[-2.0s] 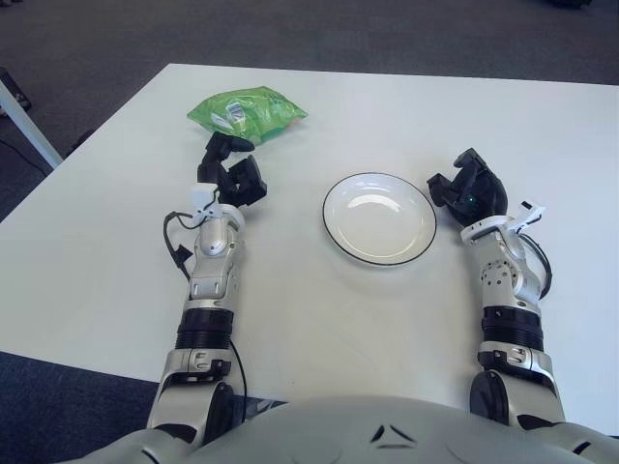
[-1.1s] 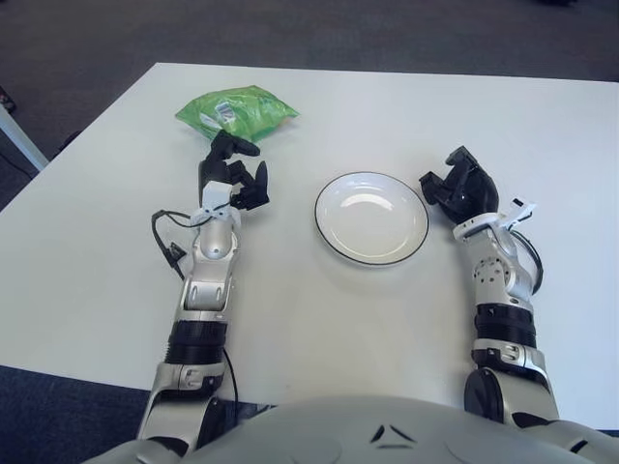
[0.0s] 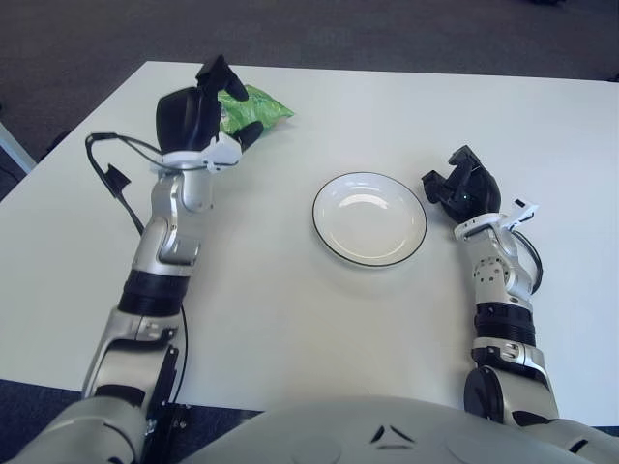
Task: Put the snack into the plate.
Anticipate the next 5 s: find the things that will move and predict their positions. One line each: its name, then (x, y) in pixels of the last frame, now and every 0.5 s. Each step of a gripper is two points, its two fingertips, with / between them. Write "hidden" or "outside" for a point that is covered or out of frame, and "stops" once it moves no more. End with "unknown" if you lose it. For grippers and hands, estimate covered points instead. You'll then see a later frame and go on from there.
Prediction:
green snack bag: (229, 115) (229, 115) (229, 115) (229, 115) (230, 115) (234, 116) (238, 118) (243, 124) (258, 142) (279, 170) (286, 187)
left gripper: (261, 123)/(246, 99) (258, 98)/(240, 70) (251, 81)/(230, 50) (241, 92)/(222, 54) (237, 105)/(221, 73) (248, 120)/(235, 91) (257, 136)/(245, 108) (258, 147)/(253, 117) (263, 168)/(269, 133) (269, 198)/(284, 156) (270, 204)/(283, 157)

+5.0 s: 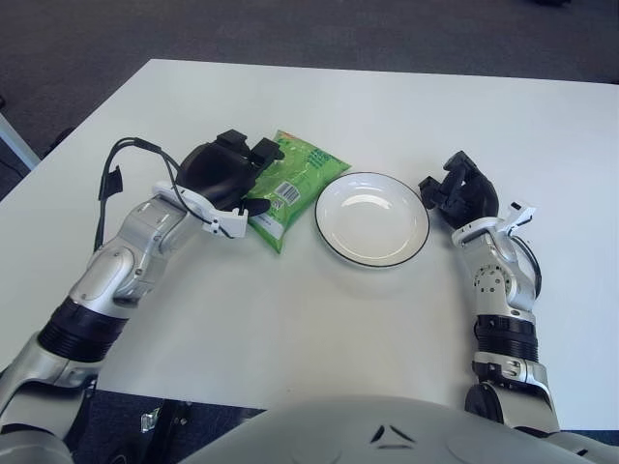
green snack bag: (286, 187) (285, 188) (286, 183) (291, 180) (295, 180) (297, 179) (296, 178) (292, 176) (281, 169) (262, 160) (240, 151)
left gripper: (270, 204)/(283, 157) (278, 191)/(281, 136) (285, 184)/(277, 120) (299, 185)/(289, 123) (316, 196)/(312, 139) (319, 216)/(336, 159) (307, 227)/(334, 167) (299, 229)/(328, 167) (287, 224)/(318, 162) (280, 210)/(302, 153) (266, 189)/(277, 145)

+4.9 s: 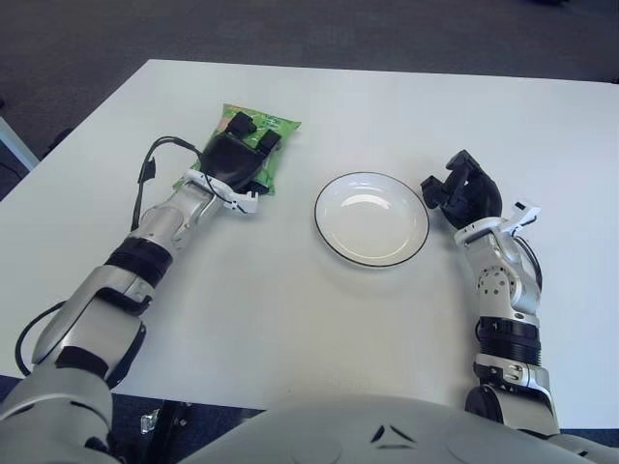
green snack bag: (241, 152) (235, 147) (233, 146) (236, 147) (243, 147) (255, 151) (268, 160) (275, 166) stops
left gripper: (268, 190)/(279, 144) (259, 186)/(273, 148) (255, 184)/(271, 153) (258, 180)/(271, 153) (262, 172)/(273, 146) (271, 158)/(280, 129) (280, 149)/(292, 120) (287, 151)/(301, 123) (290, 152)/(303, 124) (288, 155)/(300, 128) (283, 166)/(290, 137)

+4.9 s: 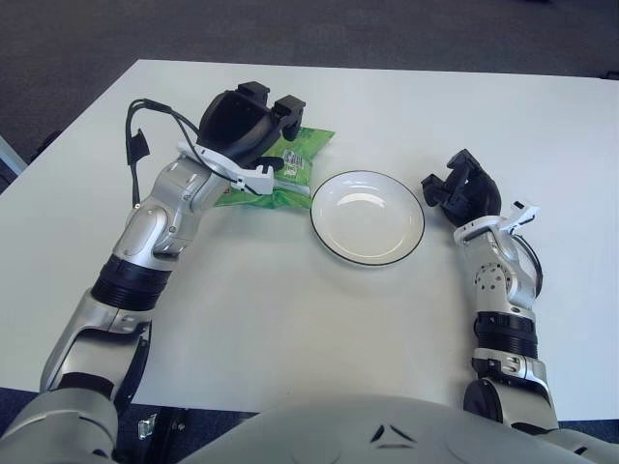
green snack bag: (275, 166) (275, 166) (281, 166) (288, 166) (296, 166) (303, 165) (293, 157) (286, 153) (280, 154) (277, 156) (281, 146)
left gripper: (283, 163)/(289, 139) (280, 177)/(292, 128) (289, 179)/(299, 129) (297, 181)/(307, 130) (307, 182)/(315, 131) (317, 177)/(322, 130) (301, 163)/(306, 126) (287, 159)/(294, 122) (279, 158)/(285, 123) (272, 156)/(279, 124) (271, 147)/(284, 113)

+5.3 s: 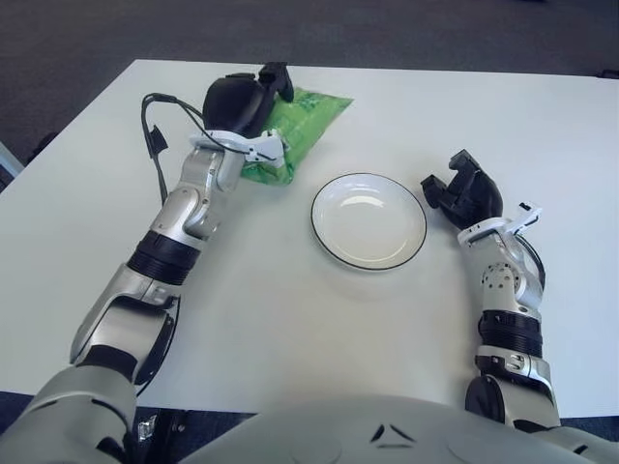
green snack bag: (285, 132) (294, 126) (306, 123) (330, 129) (352, 144) (373, 157) (385, 168) (390, 181) (388, 194) (382, 202) (371, 209)
left gripper: (273, 138)/(288, 101) (278, 134)/(295, 93) (288, 135)/(309, 90) (311, 142)/(334, 96) (331, 155)/(358, 112) (349, 166)/(380, 127) (361, 175)/(394, 139) (366, 184)/(398, 154) (364, 195)/(395, 171) (359, 201)/(392, 180) (352, 207)/(385, 189)

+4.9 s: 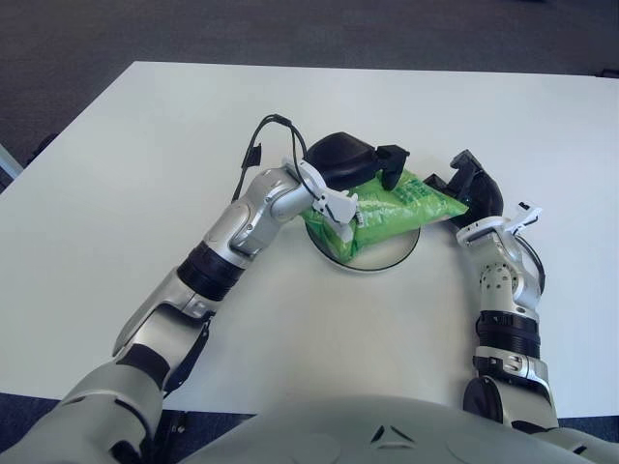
green snack bag: (375, 210) (353, 208) stops
white plate with dark rim: (363, 222) (348, 222) stops
left gripper: (354, 206)/(388, 189) (346, 214)/(373, 188) (344, 206)/(386, 151) (342, 194)/(393, 112) (346, 161)/(374, 69) (328, 137)/(336, 48) (300, 121)/(289, 38) (265, 119)/(239, 55) (230, 131)/(205, 90) (199, 148)/(192, 126) (179, 154)/(187, 142)

